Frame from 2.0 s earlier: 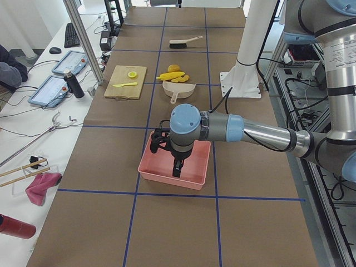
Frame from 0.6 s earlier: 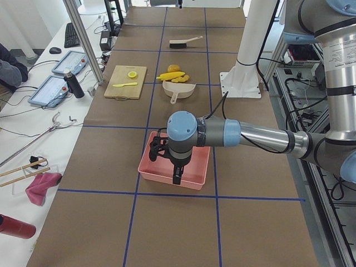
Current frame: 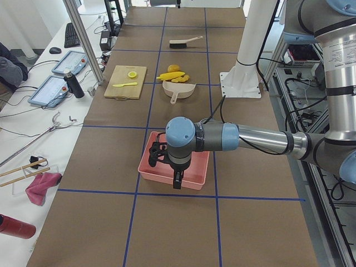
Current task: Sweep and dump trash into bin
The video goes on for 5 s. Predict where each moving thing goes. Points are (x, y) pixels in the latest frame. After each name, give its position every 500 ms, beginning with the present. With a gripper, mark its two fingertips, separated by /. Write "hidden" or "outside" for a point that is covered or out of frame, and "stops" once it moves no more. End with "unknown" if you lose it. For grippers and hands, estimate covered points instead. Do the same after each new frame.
beige hand brush with black bristles: (182, 43) (182, 43) (182, 43) (182, 43) (182, 43) (182, 43) (182, 43) (182, 43) (181, 41) (178, 35) (176, 37)
robot's left gripper: (178, 184)/(181, 164) (179, 187)/(181, 166) (179, 188)/(182, 167) (175, 193)/(178, 172) (168, 197)/(172, 176) (166, 201)/(169, 180) (164, 197)/(166, 176) (153, 161)/(162, 145) (154, 127)/(167, 118) (165, 109)/(180, 107) (167, 100)/(181, 100)
robot's right gripper: (182, 10)/(182, 6) (179, 9)/(180, 5) (177, 12)/(178, 8) (186, 28)/(186, 24) (193, 40)/(192, 35) (195, 44)/(194, 39) (197, 46)/(196, 40) (198, 45)/(198, 43) (198, 44)/(198, 43) (195, 36)/(195, 35) (192, 37)/(191, 35)

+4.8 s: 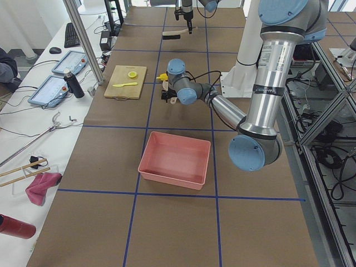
beige hand brush with black bristles: (176, 34) (178, 42) (179, 50) (179, 58) (181, 66) (183, 72) (185, 79) (186, 80) (183, 73) (177, 62) (172, 53)
yellow corn cob: (171, 76) (171, 76) (171, 76) (171, 76) (170, 77) (167, 80) (163, 86) stops
robot's left gripper: (167, 102)/(182, 102) (167, 99)/(181, 99) (166, 100)/(180, 100) (166, 102)/(180, 101) (166, 102)/(180, 102) (166, 104)/(179, 103) (165, 103)/(179, 103) (166, 104)/(179, 104) (168, 107)/(179, 107) (171, 108)/(176, 108) (171, 108)/(176, 108)
robot's right gripper: (193, 36)/(192, 34) (194, 42)/(193, 40) (195, 49)/(194, 46) (193, 58)/(193, 56) (197, 68)/(196, 65) (197, 74)/(197, 72) (197, 81)/(196, 79) (199, 82)/(199, 80) (202, 76)/(202, 74) (195, 59)/(195, 57) (189, 52)/(189, 50)

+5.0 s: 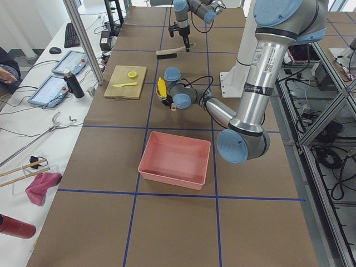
beige hand brush with black bristles: (172, 52) (171, 59) (170, 65) (165, 66) (161, 50) (160, 40) (162, 33) (165, 27) (171, 28) (178, 32) (179, 33)
beige dustpan: (174, 95) (174, 94) (174, 93) (174, 93) (174, 87) (171, 91) (167, 101) (163, 110) (171, 130) (184, 150) (188, 161)
yellow corn cob: (162, 88) (162, 87) (163, 86) (163, 85) (163, 80) (160, 85) (155, 97) (150, 109) (158, 130) (170, 153) (173, 161)
tan ginger root: hidden hidden hidden hidden (182, 77) (180, 81) (175, 88) (170, 95) (176, 113) (187, 134) (190, 144)
yellow-brown potato: hidden hidden hidden hidden hidden hidden hidden (171, 113) (181, 130) (194, 151) (195, 158)
robot's left gripper: (171, 108)/(176, 108) (172, 108)/(177, 108) (173, 106)/(178, 106) (173, 105)/(178, 105) (173, 103)/(178, 103) (172, 95)/(177, 95) (170, 103)/(175, 102) (177, 128)/(183, 125) (195, 154)/(201, 149) (208, 173)/(213, 168) (211, 179)/(216, 174)
robot's right gripper: (190, 53)/(189, 51) (187, 52)/(186, 50) (187, 64)/(186, 61) (182, 66)/(181, 63) (178, 52)/(177, 50) (176, 37)/(176, 35) (179, 27)/(179, 25) (181, 27)/(181, 26) (187, 29)/(187, 28) (194, 33)/(194, 31) (195, 33)/(195, 32)

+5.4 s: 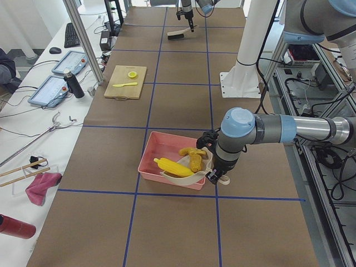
beige dustpan: (190, 170) (192, 171) (193, 167) (188, 148) (183, 130) (179, 113) (179, 103) (178, 93) (179, 91) (179, 92) (180, 94)
tan ginger root: (192, 152) (183, 150) (173, 150) stops
yellow-brown potato: (195, 162) (196, 157) (196, 154) (196, 156) stops
robot's left gripper: (213, 182)/(219, 178) (216, 184)/(221, 180) (216, 186)/(222, 181) (207, 170)/(214, 167) (191, 149)/(199, 147) (184, 130)/(190, 130) (175, 114)/(181, 114) (173, 106)/(178, 106) (176, 106)/(181, 106) (177, 107)/(181, 107) (175, 105)/(184, 106)
robot's right gripper: (195, 34)/(195, 33) (196, 36)/(195, 33) (195, 37)/(194, 32) (182, 29)/(181, 24) (172, 13)/(171, 7) (174, 6)/(174, 2) stops

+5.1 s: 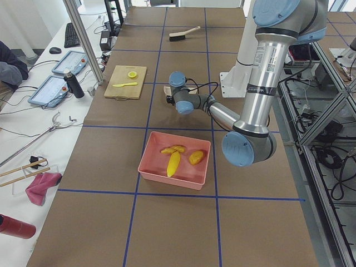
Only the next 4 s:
robot's left gripper: (173, 104)/(185, 105) (166, 102)/(180, 102) (154, 122)/(169, 116) (154, 166)/(166, 152) (177, 205)/(181, 185) (184, 213)/(185, 191) (184, 211)/(184, 189) (183, 209)/(184, 187) (189, 211)/(189, 188)

